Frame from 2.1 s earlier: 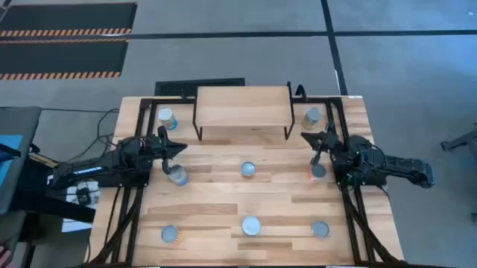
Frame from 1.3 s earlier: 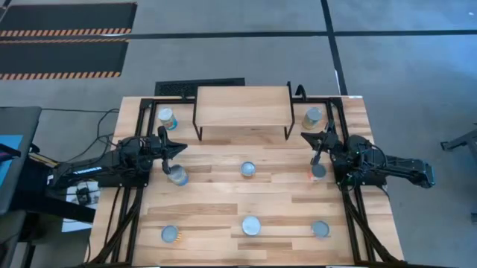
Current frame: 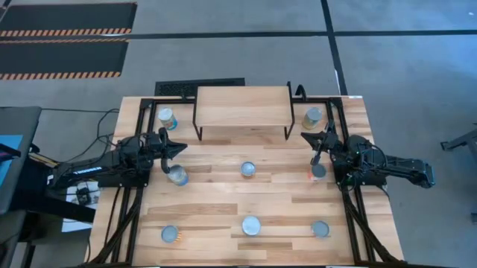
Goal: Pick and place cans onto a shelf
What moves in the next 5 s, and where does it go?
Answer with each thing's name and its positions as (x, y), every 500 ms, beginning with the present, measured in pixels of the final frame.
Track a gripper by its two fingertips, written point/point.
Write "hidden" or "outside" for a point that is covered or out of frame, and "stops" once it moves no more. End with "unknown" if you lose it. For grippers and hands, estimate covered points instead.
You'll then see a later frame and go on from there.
can with dark blue label: (177, 175) (177, 175) (177, 175) (177, 175) (177, 175) hidden hidden hidden (231, 144) (240, 108) (243, 96)
robot's left gripper: (188, 146)/(188, 146) (182, 161)/(182, 161) (187, 157)/(187, 157) (190, 157)/(190, 157) (180, 168)/(180, 169) (177, 178)/(179, 186) (179, 175)/(179, 178) (199, 177)/(199, 177) (225, 141)/(225, 141) (233, 108)/(233, 108) (241, 92)/(241, 92)

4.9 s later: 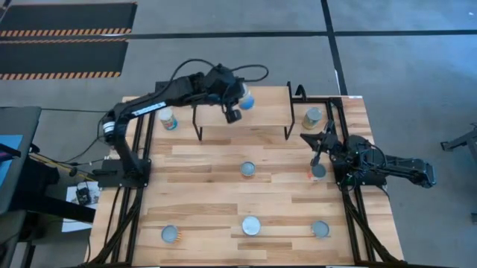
can with dark blue label: (244, 98) (238, 90) (235, 87) (234, 87) (234, 86) (233, 86) (232, 86) (231, 86) hidden (230, 86) (230, 86)
robot's left gripper: (241, 95)/(241, 95) (238, 88)/(238, 88) (235, 83)/(235, 83) (233, 85)/(233, 85) (233, 85)/(233, 85) (234, 85)/(234, 85) (234, 86)/(234, 86) (235, 84)/(236, 85) (240, 83)/(240, 85) (247, 127)/(247, 127) (222, 142)/(222, 142)

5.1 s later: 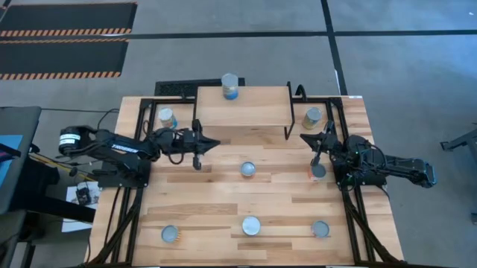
robot's left gripper: (220, 143)/(220, 143) (210, 146)/(210, 146) stops
robot's right gripper: (300, 136)/(301, 134) (300, 135)/(301, 133) (299, 141)/(299, 141) (299, 169)/(299, 169) (316, 177)/(319, 174) (313, 176)/(316, 171) (309, 177)/(309, 177) (266, 157)/(266, 157) (252, 111)/(252, 111) (253, 97)/(253, 96) (254, 92)/(254, 92)

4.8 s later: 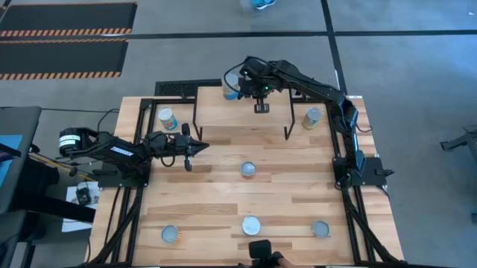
robot's right gripper: (253, 94)/(253, 94) (255, 93)/(255, 92) (254, 94)/(254, 92) (252, 94)/(252, 92) (252, 95)/(251, 91) (253, 94)/(253, 91) (253, 95)/(252, 92) (252, 96)/(252, 89) (262, 91)/(262, 90) (263, 113)/(263, 112) (288, 122)/(289, 121)

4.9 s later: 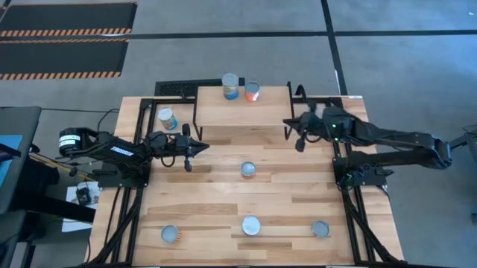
can with turquoise label: (168, 119) (168, 119) (168, 119) (168, 119) (168, 119) (168, 119) hidden (174, 143) (207, 166) (238, 177) (263, 182)
robot's left gripper: (210, 146)/(210, 146) (211, 146)/(211, 146) (206, 142)/(206, 142) (180, 120)/(180, 120) (169, 118)/(171, 121) (168, 115)/(172, 121) (168, 117)/(169, 118) (165, 135)/(165, 135) (196, 168)/(196, 168) (230, 177)/(230, 177) (256, 182)/(256, 182)
robot's right gripper: (283, 121)/(283, 121) (300, 121)/(301, 120) (294, 123)/(294, 123) (291, 137)/(291, 137) stops

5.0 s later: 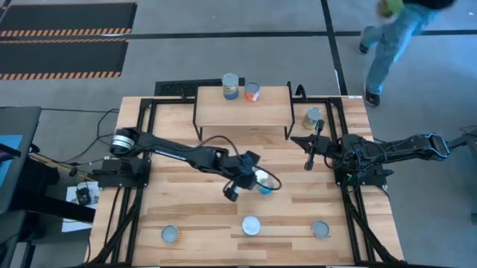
can with turquoise label: (263, 182) (264, 178) (265, 176) (266, 175) (266, 175) (266, 174) (266, 172) (266, 155) (270, 119) (274, 90) (272, 89)
robot's left gripper: (256, 182)/(256, 182) (259, 178)/(259, 178) (260, 172)/(259, 175) (251, 170)/(251, 170) (221, 162)/(221, 162) (202, 152)/(202, 152) stops
robot's right gripper: (291, 138)/(291, 137) (290, 138)/(291, 138) (290, 138)/(291, 138) (288, 141)/(288, 141) (278, 167)/(278, 164) (273, 181)/(271, 172) (269, 179)/(268, 176) (267, 171)/(267, 171) (272, 115)/(272, 115) (277, 89)/(277, 89) (275, 88)/(275, 88)

